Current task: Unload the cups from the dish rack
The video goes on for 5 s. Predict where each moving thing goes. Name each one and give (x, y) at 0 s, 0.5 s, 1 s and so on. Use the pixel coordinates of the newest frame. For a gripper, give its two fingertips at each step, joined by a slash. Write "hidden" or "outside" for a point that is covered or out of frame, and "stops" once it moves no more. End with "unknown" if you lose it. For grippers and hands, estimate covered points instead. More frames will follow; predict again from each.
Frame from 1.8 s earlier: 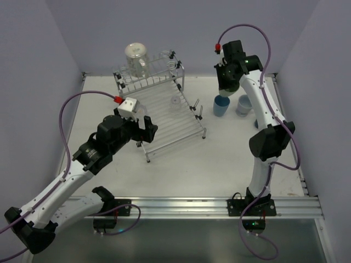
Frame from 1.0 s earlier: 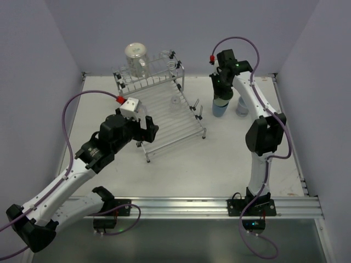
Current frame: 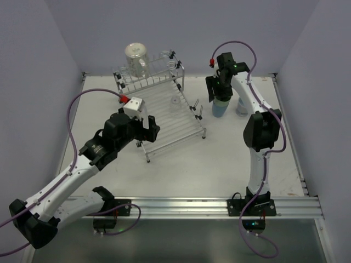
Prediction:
large clear glass: (140, 112) hidden hidden hidden hidden hidden hidden hidden (167, 108) (179, 117) (190, 114)
robot's left gripper: (140, 122)/(159, 128) (154, 111)/(173, 116) (134, 110)/(155, 111) (130, 113)/(148, 113) (130, 112)/(149, 112) (131, 104)/(150, 104) (134, 108)/(148, 108) (137, 107)/(151, 107) (157, 98)/(166, 98) (174, 107)/(179, 109) (178, 109)/(185, 113)
robot's right gripper: (211, 101)/(221, 99) (211, 83)/(230, 81) (204, 110)/(220, 108) (196, 118)/(208, 113) (192, 122)/(204, 115) (191, 122)/(204, 115) (191, 122)/(204, 115) (193, 123)/(205, 117) (192, 120)/(198, 119) (187, 120)/(188, 119) (189, 119)/(189, 119)

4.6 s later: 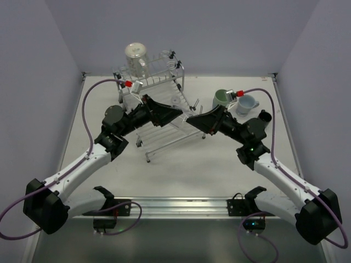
large clear glass: (181, 118) (193, 112) (235, 130) (231, 132) stops
small clear glass: (175, 104) (175, 104) (175, 104) (175, 104) (175, 104) (175, 104) (175, 104) (175, 104) hidden hidden (184, 100)
robot's left gripper: (177, 109)/(182, 111) (171, 107)/(183, 111) (140, 120)/(158, 126) (139, 125)/(157, 132) (139, 125)/(157, 132) (139, 126)/(157, 132) (150, 115)/(169, 120) (163, 109)/(181, 112) (171, 98)/(188, 102) (174, 98)/(183, 100) (174, 84)/(183, 85)
robot's right gripper: (187, 120)/(187, 119) (193, 115)/(194, 115) (227, 130)/(227, 130) (223, 130)/(224, 130) (222, 128)/(223, 128) (219, 129)/(226, 129) (216, 111)/(234, 112) (212, 125)/(226, 124) (206, 129)/(218, 125) (205, 130)/(217, 126) (200, 124)/(207, 123)

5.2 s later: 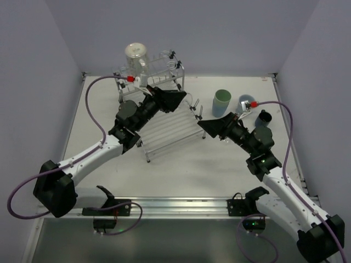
small clear glass: (184, 100) (191, 113) (195, 113) (210, 116) (231, 125) (232, 126) (231, 127) (230, 129) stops
robot's left gripper: (178, 91)/(185, 92) (189, 104)/(191, 105) (192, 106)/(194, 106) (169, 100)/(180, 104) (134, 120)/(153, 127) (133, 128)/(152, 134) (132, 127)/(151, 134) (133, 128)/(152, 134) (132, 127)/(151, 134) (127, 94)/(150, 97) (138, 66)/(159, 64)
robot's right gripper: (199, 122)/(204, 122) (197, 118)/(199, 117) (192, 119)/(192, 119) (208, 110)/(208, 110) (222, 122)/(223, 122) (227, 124)/(228, 124) (226, 123)/(227, 123) (226, 125)/(227, 125) (224, 127)/(231, 126) (219, 105)/(237, 106) (202, 121)/(217, 119)

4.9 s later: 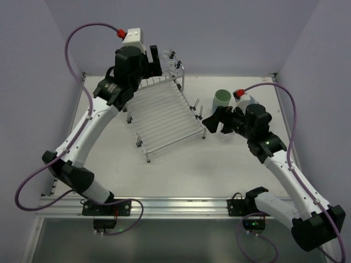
white patterned mug with orange interior: hidden (138, 60) (138, 60) (137, 60) (136, 61) (132, 65) (130, 65) (130, 66) (139, 67) (158, 79) (168, 88)
robot's left gripper: (137, 64)/(158, 62) (138, 70)/(155, 68) (141, 67)/(153, 66) (144, 69)/(148, 69) (139, 74)/(143, 74) (138, 73)/(143, 73) (138, 68)/(141, 68) (139, 66)/(143, 66) (148, 62)/(151, 62) (166, 72)/(167, 71) (175, 80)/(177, 79)
robot's right gripper: (203, 121)/(218, 119) (197, 124)/(210, 120) (196, 125)/(209, 121) (196, 126)/(208, 122) (195, 127)/(207, 122) (192, 122)/(203, 117) (190, 121)/(201, 117) (189, 120)/(200, 117) (177, 112)/(186, 107) (170, 111)/(186, 98) (172, 103)/(192, 92)

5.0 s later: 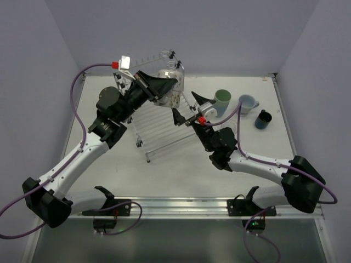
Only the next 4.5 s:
white patterned mug with orange interior: (169, 89) (168, 95) (176, 97) (183, 106) (188, 125) (204, 145) (235, 137) (248, 135) stops
robot's left gripper: (175, 80)/(176, 79) (178, 88)/(178, 87) (177, 87)/(178, 86) (174, 91)/(179, 88) (163, 84)/(173, 84) (161, 85)/(173, 86) (142, 118)/(157, 126) (134, 125)/(152, 135) (133, 125)/(151, 134) (132, 124)/(150, 132)
robot's right gripper: (172, 103)/(191, 92) (171, 106)/(178, 102) (185, 101)/(187, 100) (193, 107)/(195, 106) (197, 123)/(198, 123) (210, 138)/(212, 137) (248, 132)/(249, 133) (261, 133)/(262, 134) (262, 133)/(263, 134) (257, 127)/(268, 135)

